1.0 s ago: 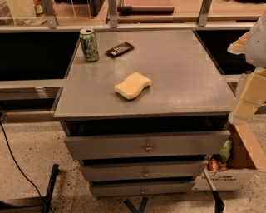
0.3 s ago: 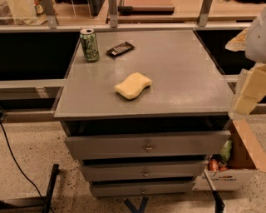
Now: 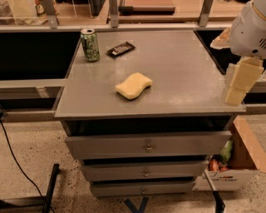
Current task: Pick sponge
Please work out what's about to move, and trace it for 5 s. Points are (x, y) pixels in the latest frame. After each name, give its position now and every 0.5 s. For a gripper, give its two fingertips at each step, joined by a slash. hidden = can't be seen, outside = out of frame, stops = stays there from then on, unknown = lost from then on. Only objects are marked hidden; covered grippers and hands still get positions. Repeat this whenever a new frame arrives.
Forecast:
robot gripper with yellow fingers: (230, 106)/(212, 46) (206, 97)/(184, 42) (183, 92)/(157, 44) (171, 93)/(142, 50) (169, 94)/(140, 53) (166, 94)/(138, 55) (162, 94)/(135, 57) (154, 94)/(129, 59) (146, 97)/(126, 65) (141, 93)/(128, 73) (139, 89)/(130, 75)

